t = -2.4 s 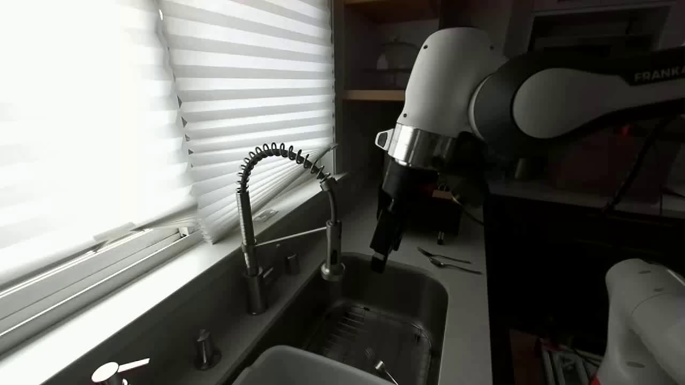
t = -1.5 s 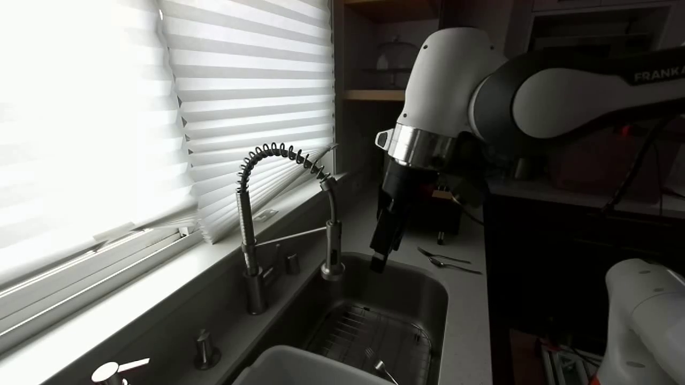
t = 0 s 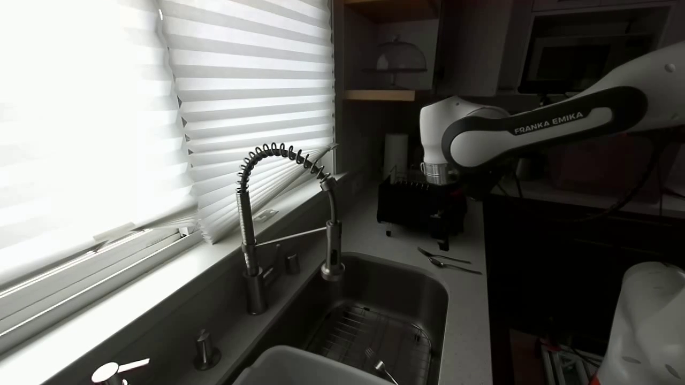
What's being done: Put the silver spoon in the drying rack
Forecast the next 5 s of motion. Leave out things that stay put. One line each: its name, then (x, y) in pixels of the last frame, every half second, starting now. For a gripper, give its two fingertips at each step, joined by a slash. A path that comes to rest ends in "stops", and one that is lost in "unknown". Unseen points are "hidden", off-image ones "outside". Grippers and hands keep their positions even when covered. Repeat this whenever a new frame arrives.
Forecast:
gripper: (458, 232)/(445, 249) (463, 230)/(451, 245) (465, 230)/(453, 245) (466, 225)/(460, 240) (464, 227)/(459, 242) (460, 237)/(455, 252) (457, 250)/(452, 263) (454, 255)/(451, 269) (451, 264)/(450, 273) (449, 269)/(449, 270) (446, 265)/(446, 266)

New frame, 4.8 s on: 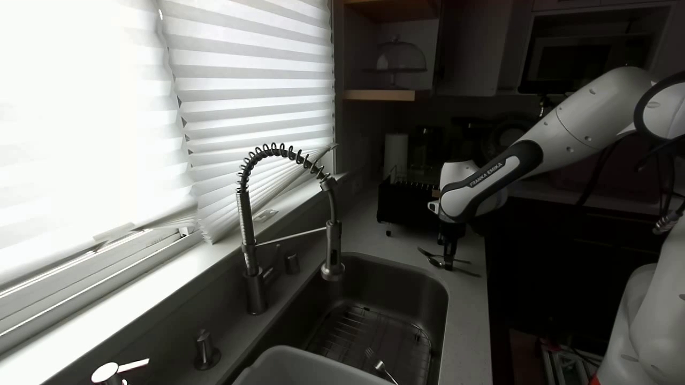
silver spoon: (449, 267) (443, 250) (436, 215) (426, 189) (414, 173) (402, 160) (393, 160) (386, 162) (387, 168) (387, 176) (387, 180)
gripper: (448, 268)/(448, 270) (442, 254)/(442, 255) (437, 218)/(436, 219) (431, 193)/(430, 194) (419, 177)/(418, 178) (399, 161)/(397, 161) (388, 158)/(386, 158) (384, 157)/(383, 157) (387, 165)/(386, 165) (386, 174)/(385, 174) (386, 178)/(384, 178)

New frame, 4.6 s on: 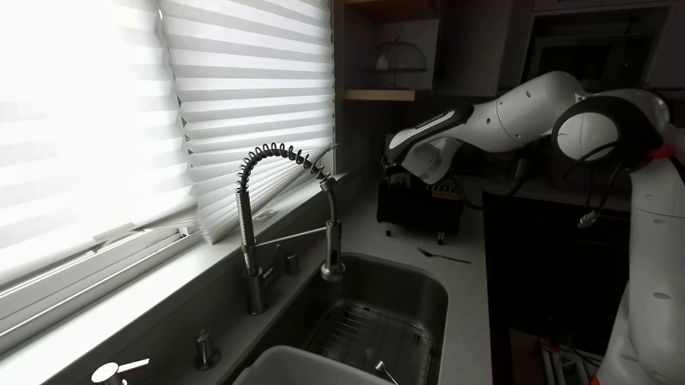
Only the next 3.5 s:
gripper: (386, 175)/(385, 175) (386, 178)/(384, 179) (388, 177)/(378, 178) (398, 166)/(380, 167) (412, 165)/(394, 167) (425, 159)/(406, 161) (438, 156)/(417, 159) (444, 157)/(422, 159)

